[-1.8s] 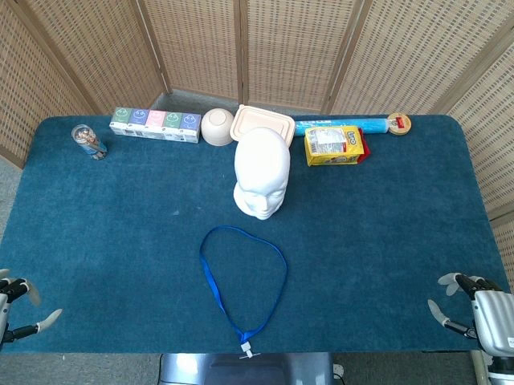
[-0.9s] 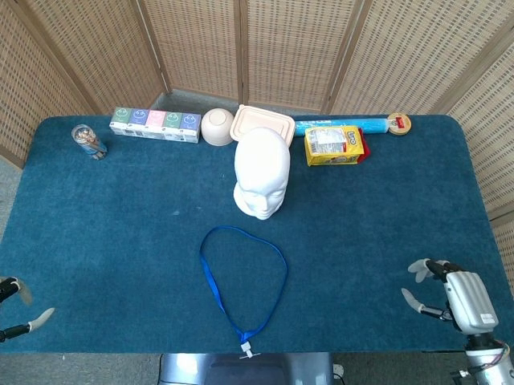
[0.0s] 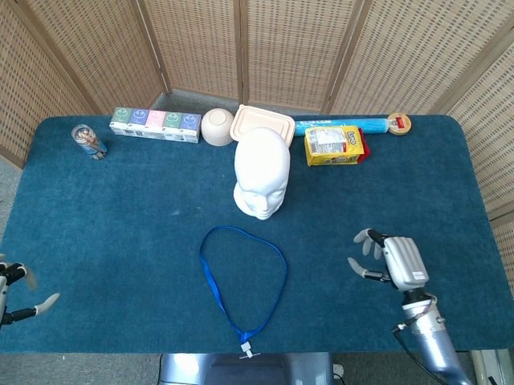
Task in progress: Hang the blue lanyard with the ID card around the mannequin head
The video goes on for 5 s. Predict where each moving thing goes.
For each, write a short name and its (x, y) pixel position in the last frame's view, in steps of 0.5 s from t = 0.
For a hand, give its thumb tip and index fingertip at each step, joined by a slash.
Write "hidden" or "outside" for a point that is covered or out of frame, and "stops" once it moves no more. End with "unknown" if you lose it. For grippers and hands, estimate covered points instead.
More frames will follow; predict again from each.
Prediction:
left robot hand: (59, 294)/(35, 289) (61, 285)/(38, 279) (65, 277)/(42, 272) (67, 277)/(43, 270) (67, 277)/(43, 271) (66, 277)/(43, 271) (66, 278)/(43, 271) (66, 277)/(43, 271) (66, 276)/(43, 270) (67, 276)/(44, 269) (78, 276)/(57, 266)
right robot hand: (349, 258)/(354, 241) (328, 251)/(337, 236) (292, 258)/(300, 243) (275, 258)/(284, 245) (274, 257)/(282, 245) (272, 257)/(281, 246) (275, 255)/(286, 246) (279, 250)/(289, 246) (280, 249)/(289, 247) stops

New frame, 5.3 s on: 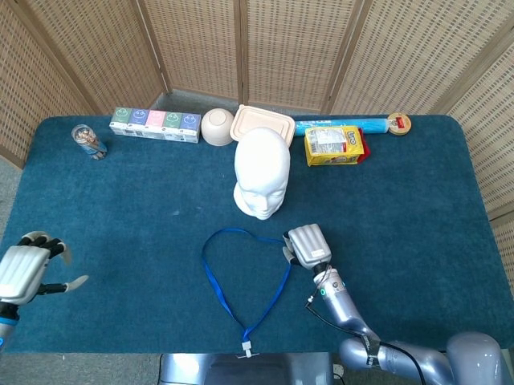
left robot hand: (88, 276)/(68, 265) (121, 264)/(106, 248) (163, 249)/(149, 234) (193, 247)/(181, 234) (208, 248)/(195, 235) (216, 249)/(204, 237) (218, 250)/(206, 238) (217, 246)/(206, 237) (213, 243)/(205, 237) (211, 241)/(204, 237) (210, 240)/(203, 236)

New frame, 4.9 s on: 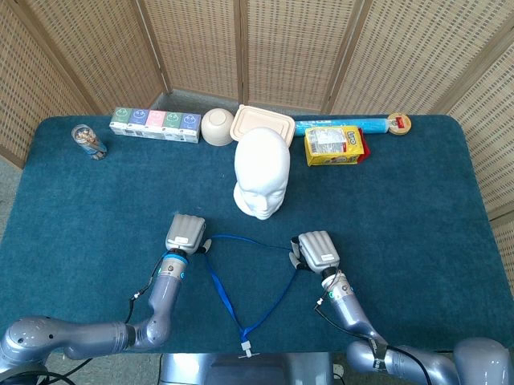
blue lanyard with ID card: (247, 294) (246, 294) (245, 300) (243, 302) (241, 297) (237, 280) (235, 253) (237, 227) (241, 206) (248, 189) (255, 182)
left robot hand: (210, 240)/(203, 237) (208, 238)/(202, 235) (206, 237)/(200, 233) (202, 232)/(198, 229) (198, 226)/(192, 223) (189, 217)/(180, 217) (182, 202)/(171, 204) (178, 182)/(166, 185) (181, 164)/(169, 167) (191, 144)/(179, 147) (200, 136)/(189, 138)
right robot hand: (290, 253)/(297, 254) (289, 252)/(296, 253) (289, 250)/(296, 252) (290, 249)/(297, 251) (289, 246)/(296, 249) (287, 241)/(295, 243) (290, 224)/(299, 228) (297, 202)/(306, 206) (301, 182)/(310, 187) (303, 155)/(312, 157) (308, 132)/(316, 137)

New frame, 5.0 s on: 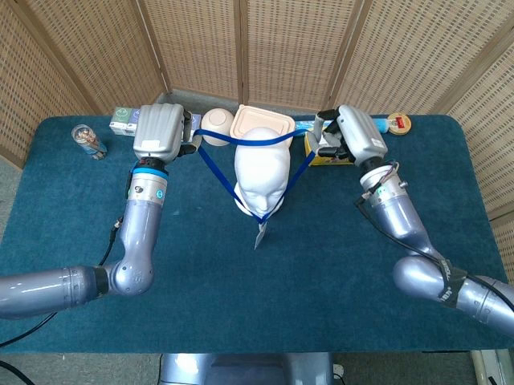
blue lanyard with ID card: (255, 182) (257, 180) (256, 180) (251, 181) (241, 187) (230, 199) (223, 205) stops
left robot hand: (200, 136)/(189, 138) (202, 133)/(194, 136) (204, 130)/(196, 133) (206, 131)/(197, 131) (208, 138)/(198, 131) (210, 145)/(199, 134) (204, 157)/(194, 137) (161, 177)/(150, 156) (122, 211)/(112, 188) (70, 254)/(57, 231) (47, 285)/(32, 264)
right robot hand: (308, 132)/(316, 137) (308, 130)/(316, 135) (306, 128)/(314, 132) (305, 125)/(313, 130) (302, 126)/(312, 131) (308, 125)/(318, 130) (319, 127)/(330, 132) (347, 135)/(357, 141) (385, 165)/(393, 172) (418, 213)/(426, 220) (439, 247)/(448, 254)

